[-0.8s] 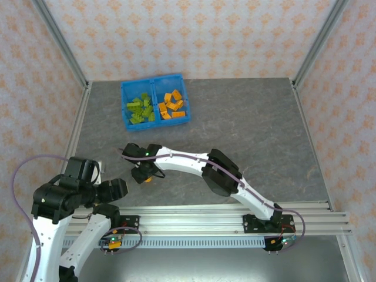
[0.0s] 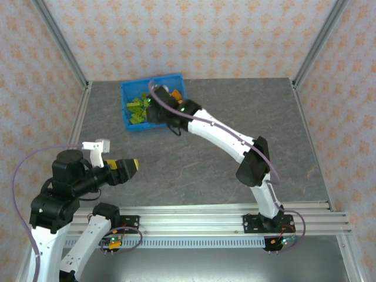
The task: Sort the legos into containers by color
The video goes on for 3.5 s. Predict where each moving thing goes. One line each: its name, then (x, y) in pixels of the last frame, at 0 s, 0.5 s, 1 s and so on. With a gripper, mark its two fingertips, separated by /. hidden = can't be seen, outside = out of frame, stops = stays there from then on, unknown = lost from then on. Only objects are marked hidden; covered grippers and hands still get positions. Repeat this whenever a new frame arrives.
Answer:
orange lego brick: hidden hidden (168, 105) (172, 113) stops
robot's left gripper: (123, 161)/(137, 161) (122, 138)/(141, 137) (118, 134)/(139, 132) (120, 137)/(141, 134) (104, 150)/(128, 149) (111, 147)/(132, 147) (117, 135)/(137, 135) (115, 133)/(136, 132)
robot's right gripper: (151, 115)/(160, 113) (163, 95)/(171, 95) (161, 94)/(171, 96) (171, 83)/(187, 85) (250, 128)/(275, 135) (260, 132)/(279, 138) (258, 127)/(277, 133) (255, 128)/(275, 134)

